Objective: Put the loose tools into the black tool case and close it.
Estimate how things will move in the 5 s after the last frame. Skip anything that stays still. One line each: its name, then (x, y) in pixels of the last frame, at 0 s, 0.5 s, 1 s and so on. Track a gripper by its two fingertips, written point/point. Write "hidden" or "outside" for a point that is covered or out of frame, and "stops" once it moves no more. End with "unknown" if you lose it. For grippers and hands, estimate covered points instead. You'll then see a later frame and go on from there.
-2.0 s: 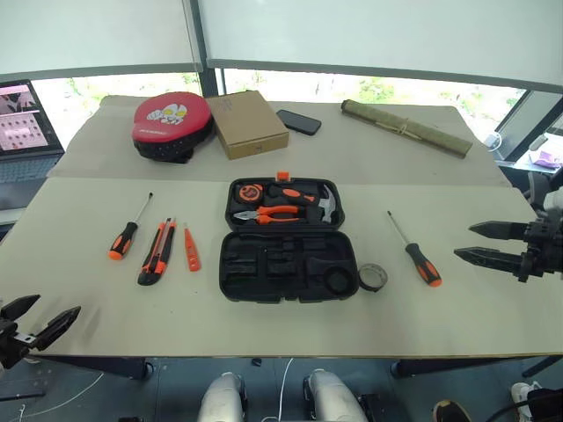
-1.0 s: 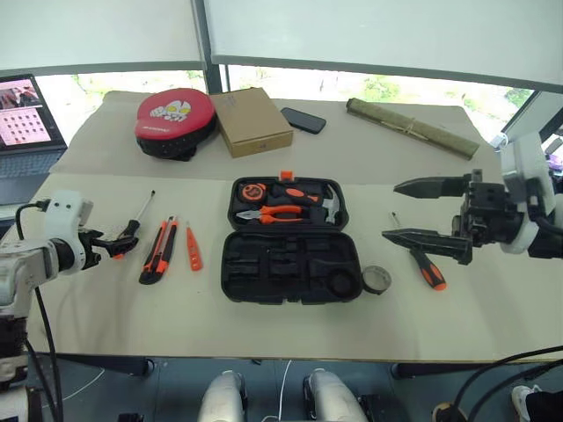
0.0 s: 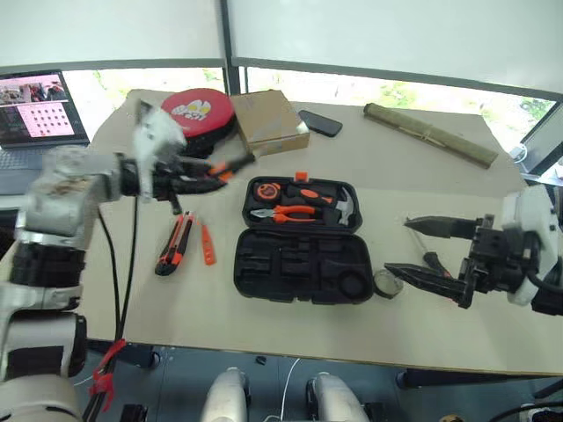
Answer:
black and orange screwdriver: (236, 164) (275, 227) (286, 238) (287, 237) (288, 237) (288, 236) (284, 237) (283, 236) (280, 236) (285, 236) (284, 236)
black and orange screwdriver: (435, 263) (431, 261) (433, 261) (433, 261) (434, 262) (435, 261) (428, 258) (428, 258) (427, 245) (317, 226) (321, 244)
left gripper: (222, 168)/(228, 182) (252, 225)/(254, 234) (269, 232)/(264, 244) (281, 226)/(271, 241) (284, 230)/(280, 236) (297, 222)/(294, 235) (303, 195)/(299, 232) (300, 196)/(296, 240) (276, 207)/(274, 247) (257, 229)/(253, 269) (259, 220)/(258, 259)
right gripper: (403, 223)/(384, 266) (418, 231)/(391, 268) (420, 228)/(391, 264) (415, 230)/(387, 266) (411, 233)/(384, 268) (435, 242)/(403, 270) (489, 279)/(452, 293) (451, 267)/(419, 273) (442, 255)/(425, 260) (337, 221)/(334, 237) (335, 235)/(336, 251)

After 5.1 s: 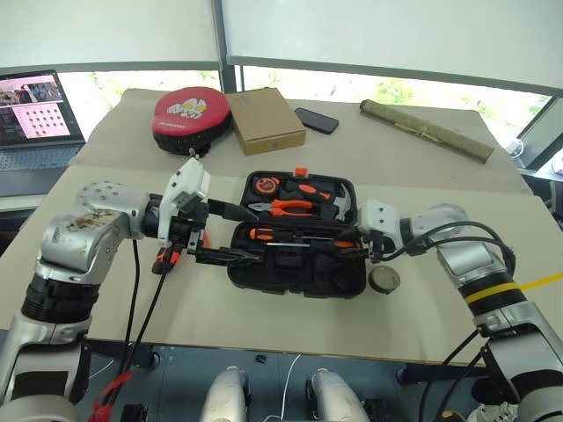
orange voltage tester pen: (204, 242) (204, 242) (201, 242) (201, 242) (201, 242) (202, 241) (202, 241) (220, 222) (238, 203) (266, 241) (279, 251)
left gripper: (259, 218)/(259, 258) (262, 217)/(263, 257) (262, 217)/(262, 256) (190, 238)/(207, 266) (156, 245)/(183, 265) (179, 234)/(205, 251) (198, 225)/(223, 240) (216, 213)/(232, 224) (233, 200)/(242, 208) (260, 236)/(256, 246) (273, 246)/(271, 256)
right gripper: (334, 237)/(336, 253) (315, 222)/(311, 234) (311, 236)/(308, 243) (330, 210)/(325, 235) (346, 193)/(335, 231) (348, 199)/(331, 236) (348, 207)/(328, 243) (354, 223)/(334, 260) (360, 239)/(339, 278) (365, 240)/(343, 278) (367, 241)/(343, 277)

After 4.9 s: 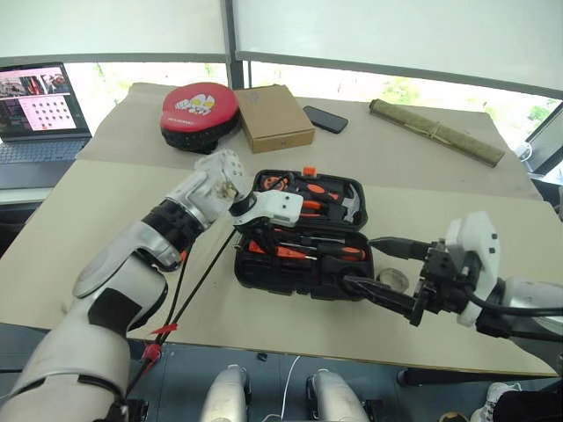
left gripper: (274, 246)/(273, 256) (267, 247)/(266, 257) (274, 224)/(265, 250) (275, 223)/(273, 241) (281, 237)/(279, 248) (282, 247)/(281, 252) (240, 238)/(247, 251) (197, 228)/(213, 250) (130, 241)/(157, 262) (169, 241)/(180, 247) (176, 244)/(190, 248)
right gripper: (367, 242)/(343, 279) (369, 236)/(344, 272) (369, 236)/(344, 272) (370, 235)/(344, 269) (371, 233)/(345, 266) (370, 232)/(345, 264) (359, 228)/(337, 261) (348, 225)/(329, 259) (334, 221)/(318, 257) (324, 224)/(310, 261) (319, 227)/(304, 264)

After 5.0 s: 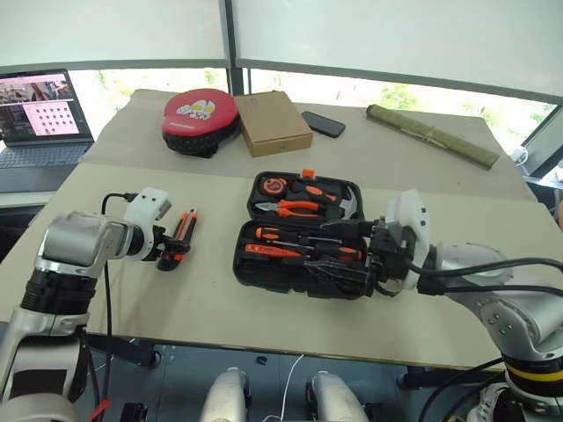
black tool case: (303, 236) (307, 235) (304, 235) (305, 235) (304, 235) (307, 235) (313, 231) (313, 231) stops
orange voltage tester pen: (275, 251) (279, 251) (275, 251) (277, 251) (276, 251) (279, 251) (286, 245) (285, 245) (285, 245) stops
orange and black utility knife: (178, 241) (206, 201) (280, 271) (285, 272) (287, 273) (288, 274) (293, 268) stops
left gripper: (176, 244)/(190, 248) (199, 204)/(207, 218) (258, 267)/(255, 279) (267, 268)/(263, 279) (274, 249)/(269, 256) (278, 263)/(275, 268) (284, 257)/(281, 262) (286, 257)/(283, 262) (288, 257)/(285, 263) (281, 230)/(280, 249) (285, 220)/(280, 263)
right gripper: (319, 227)/(304, 264) (333, 248)/(317, 288) (339, 251)/(318, 289) (340, 250)/(320, 286) (340, 249)/(320, 283) (342, 251)/(322, 285) (344, 251)/(322, 287) (349, 254)/(327, 288) (356, 256)/(334, 290) (399, 262)/(369, 288) (450, 285)/(420, 310)

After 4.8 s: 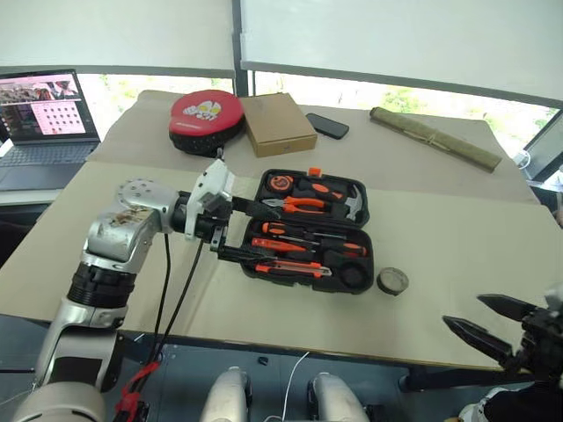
black tool case: (310, 231) (307, 231) (309, 231) (308, 231) (308, 231) (308, 231) (308, 234) (308, 238) (305, 261) (303, 270) (304, 267)
black and orange screwdriver: (296, 231) (293, 231) (295, 231) (293, 231) (294, 231) (295, 231) (294, 234) (293, 239) (290, 261) (287, 270) (288, 269)
black and orange screwdriver: (332, 246) (329, 246) (331, 246) (330, 246) (330, 247) (331, 247) (331, 249) (332, 253) (330, 276) (329, 285) (329, 284)
orange voltage tester pen: (281, 245) (280, 246) (281, 246) (279, 246) (280, 246) (281, 246) (280, 249) (279, 255) (275, 280) (273, 290) (273, 289)
orange and black utility knife: (289, 267) (288, 267) (289, 267) (287, 267) (288, 267) (289, 267) (289, 271) (289, 277) (286, 304) (284, 316) (284, 314)
roll of tape: (392, 281) (391, 280) (392, 281) (379, 262) (362, 266) (353, 275) (355, 278) (357, 281) (358, 310) (356, 320) (356, 319)
left gripper: (281, 216)/(276, 259) (291, 227)/(285, 269) (291, 223)/(286, 267) (290, 223)/(284, 268) (291, 224)/(285, 269) (267, 215)/(272, 250) (247, 222)/(254, 244) (240, 245)/(240, 254) (233, 271)/(231, 277) (228, 238)/(236, 249) (231, 212)/(242, 223)
right gripper: (477, 296)/(442, 317) (411, 269)/(388, 299) (387, 276)/(375, 290) (372, 261)/(361, 269) (357, 263)/(348, 272) (372, 248)/(357, 263) (382, 244)/(370, 258) (377, 260)/(375, 266) (378, 289)/(378, 295) (389, 258)/(378, 267) (392, 230)/(376, 240)

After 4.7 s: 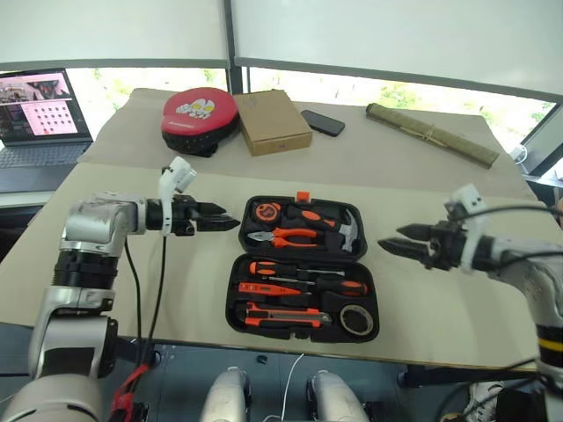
black tool case: (303, 270) (305, 265) (307, 260) (311, 255) (305, 266) (296, 291) (298, 293) (308, 280) stops
orange voltage tester pen: (272, 290) (273, 288) (274, 285) (277, 282) (268, 278) hidden hidden hidden hidden hidden hidden
orange and black utility knife: (283, 316) (284, 314) (285, 312) (287, 309) (274, 302) hidden hidden hidden hidden hidden hidden
left gripper: (226, 210)/(240, 223) (234, 213)/(243, 223) (242, 215)/(246, 223) (249, 217)/(249, 222) (238, 223)/(242, 229) (176, 222)/(201, 248) (254, 221)/(254, 225) (260, 232)/(259, 235) (291, 254)/(289, 259) (302, 259)/(300, 264) (307, 261)/(305, 266)
right gripper: (396, 230)/(377, 242) (389, 230)/(376, 239) (381, 230)/(374, 237) (378, 230)/(376, 235) (382, 254)/(376, 260) (399, 315)/(387, 353) (354, 361)/(353, 366) (373, 303)/(373, 306) (351, 313)/(350, 318) (336, 320)/(335, 324) (331, 318)/(330, 323)

